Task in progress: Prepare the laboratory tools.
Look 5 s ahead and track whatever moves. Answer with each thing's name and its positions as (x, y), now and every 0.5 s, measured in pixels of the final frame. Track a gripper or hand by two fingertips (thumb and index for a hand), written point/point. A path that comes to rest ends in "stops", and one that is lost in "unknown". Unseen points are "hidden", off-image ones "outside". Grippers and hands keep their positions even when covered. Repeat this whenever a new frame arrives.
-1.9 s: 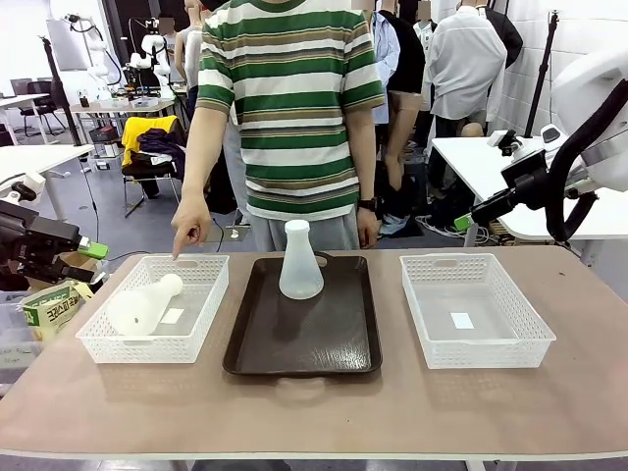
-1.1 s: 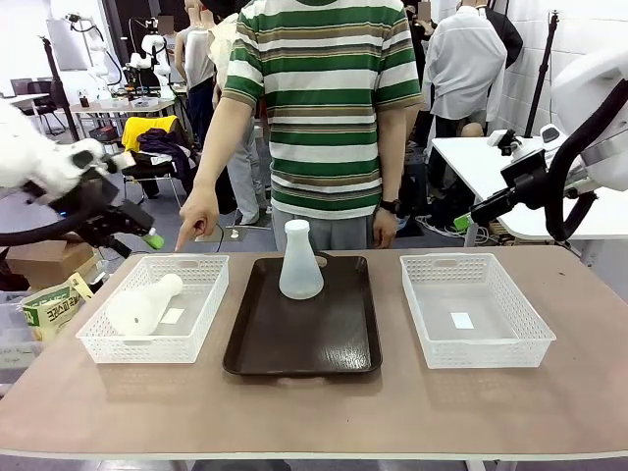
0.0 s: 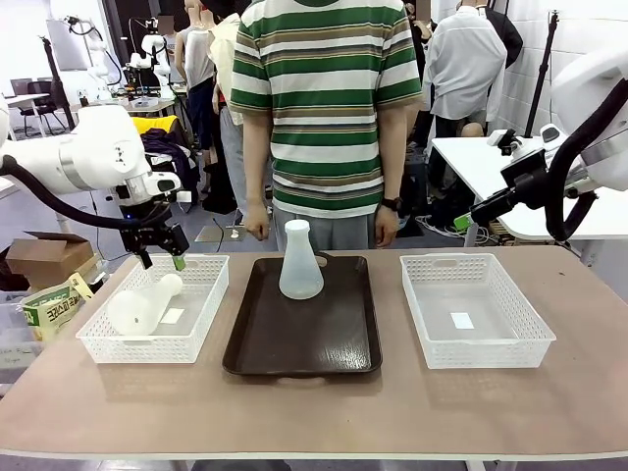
hand on the left: (266, 237)/(259, 239) (270, 238)/(264, 240) (275, 238)/(269, 240) (279, 238)/(273, 241) (282, 238)/(276, 241) (283, 239)/(277, 242) (284, 239)/(277, 242) (280, 239)/(274, 242) (262, 239)/(257, 242) (242, 246)/(236, 248) (245, 246)/(238, 248)
hand on the right: (378, 241)/(382, 246) (378, 241)/(382, 246) (378, 241)/(382, 246) (379, 242)/(383, 246) (381, 242)/(384, 246) (381, 242)/(384, 246) (368, 231)/(368, 236) (342, 203)/(342, 210) (331, 229)/(342, 253) (329, 231)/(345, 256) (331, 227)/(347, 250)
robot's left gripper: (181, 269)/(151, 268) (188, 284)/(158, 282) (188, 290)/(159, 287) (189, 295)/(160, 290) (183, 296)/(166, 294) stops

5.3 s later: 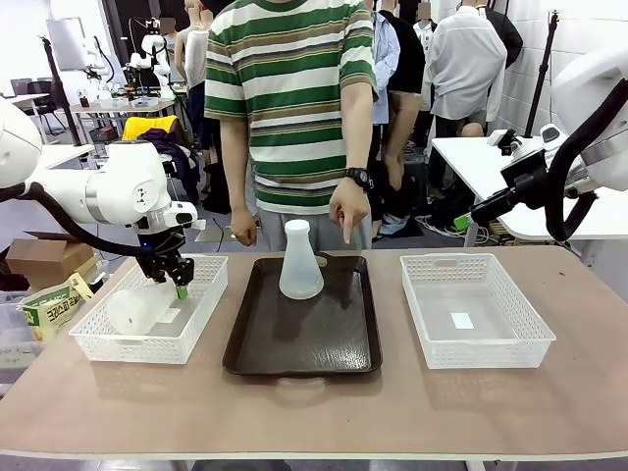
translucent white conical flask: (139, 308) (130, 279) (135, 223) (178, 190) (185, 214) (190, 226) (244, 243) (282, 270) (289, 291) (292, 297) (294, 303)
hand on the left: (254, 243)/(247, 245) (285, 234)/(279, 236) (282, 234)/(276, 236) (282, 234)/(276, 236) (282, 234)/(276, 236) (282, 234)/(276, 236) (284, 234)/(278, 236) (286, 230)/(280, 234) (286, 233)/(280, 236) stops
hand on the right: (333, 221)/(347, 243) (343, 217)/(354, 239) (344, 217)/(354, 239) (343, 218)/(353, 241) (343, 218)/(352, 241) (342, 218)/(351, 241) (344, 219)/(352, 241) (346, 218)/(348, 230) (380, 233)/(386, 235) (382, 233)/(388, 237) (385, 234)/(390, 238)
robot's left gripper: (184, 298)/(168, 294) (179, 272)/(162, 268) (180, 209)/(166, 204) (213, 163)/(209, 153) (189, 198)/(202, 180) (175, 198)/(195, 183) (230, 214)/(246, 198) (286, 243)/(296, 227) (290, 262)/(301, 247) (293, 272)/(304, 258) (301, 277)/(311, 262)

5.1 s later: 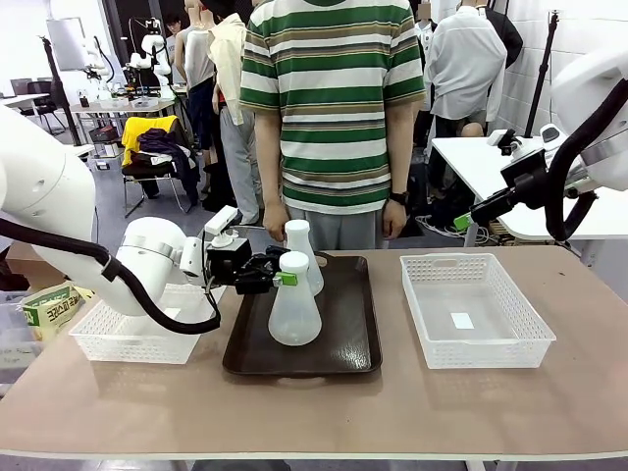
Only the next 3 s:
robot's left gripper: (301, 277)/(311, 263) (300, 279)/(311, 265) (292, 285)/(310, 262) (286, 288)/(308, 266) stops

